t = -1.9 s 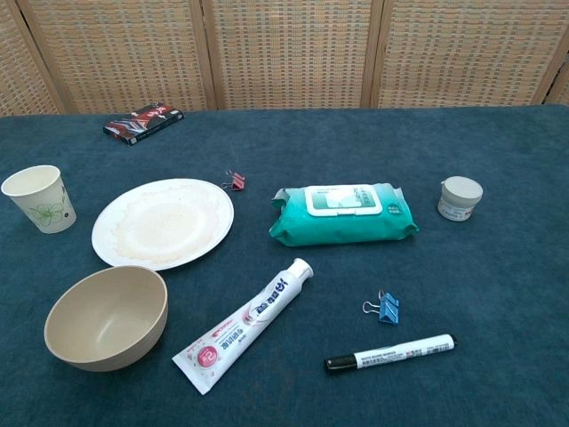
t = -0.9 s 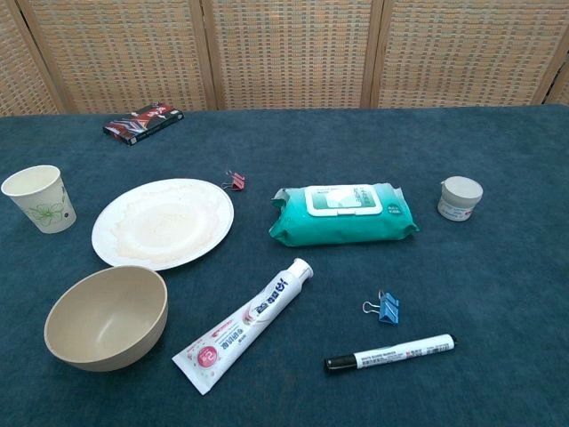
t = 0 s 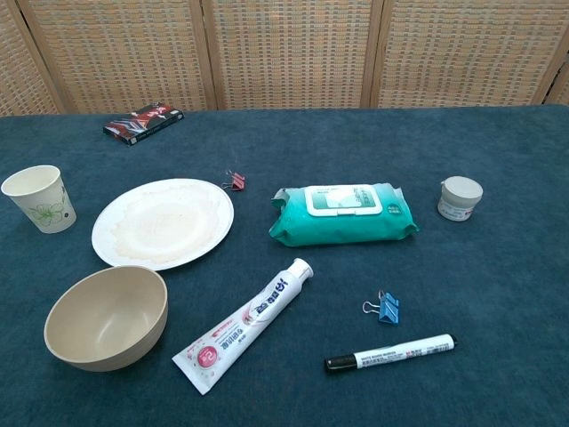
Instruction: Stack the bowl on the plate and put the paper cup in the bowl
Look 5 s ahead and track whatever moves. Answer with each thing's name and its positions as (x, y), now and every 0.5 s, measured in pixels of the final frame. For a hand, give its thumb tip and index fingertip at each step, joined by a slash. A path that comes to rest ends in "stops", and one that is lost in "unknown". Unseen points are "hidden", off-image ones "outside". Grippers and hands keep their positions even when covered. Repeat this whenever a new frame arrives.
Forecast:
beige bowl: (107, 318) (107, 318) (107, 318) (107, 318) (109, 318) (94, 243) (102, 191) (140, 189) (155, 199) (160, 201) (162, 203)
five-fingered robot hand: outside outside (0, 348)/(23, 314) (34, 351)/(58, 318) (55, 348)/(61, 336) (54, 282)/(54, 272) (73, 231)/(70, 222) (114, 222)/(114, 213) (132, 229)/(132, 221) (132, 239)/(153, 204) (114, 215)/(149, 159)

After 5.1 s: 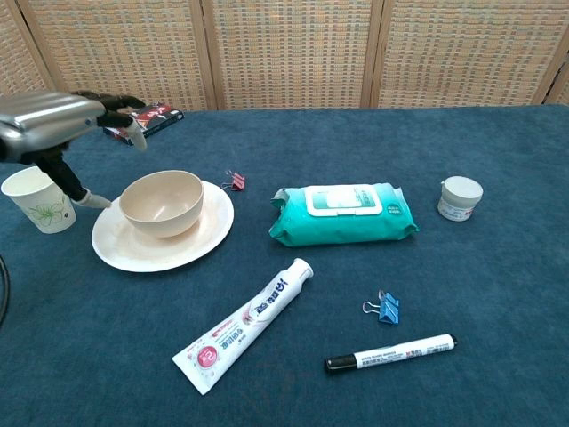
floral paper cup: (41, 198) (41, 198) (41, 198) (41, 198) (41, 198) (41, 199) (40, 192) (44, 155) (84, 136) (138, 155) (150, 177)
five-fingered robot hand: (109, 205)/(143, 149) outside outside outside outside (15, 203)/(24, 187) (23, 201)/(23, 193) (26, 173)/(25, 164) (66, 155)/(65, 145) (119, 173)/(119, 163) (133, 191)/(135, 182)

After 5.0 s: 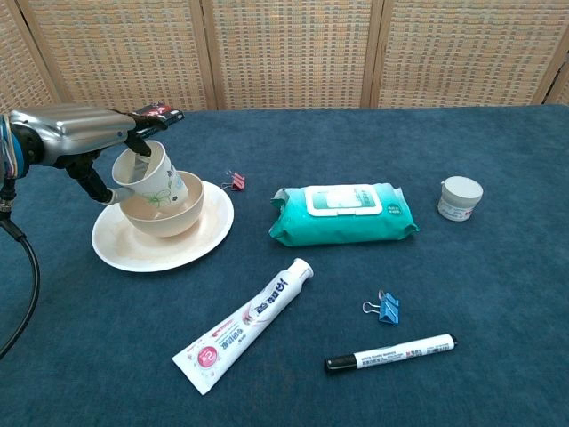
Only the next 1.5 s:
floral paper cup: (150, 177) (152, 191) (156, 193) (159, 193)
five-fingered robot hand: (133, 191)/(135, 182) (140, 208)/(150, 187) (118, 179)/(141, 142) (37, 101)/(53, 51)

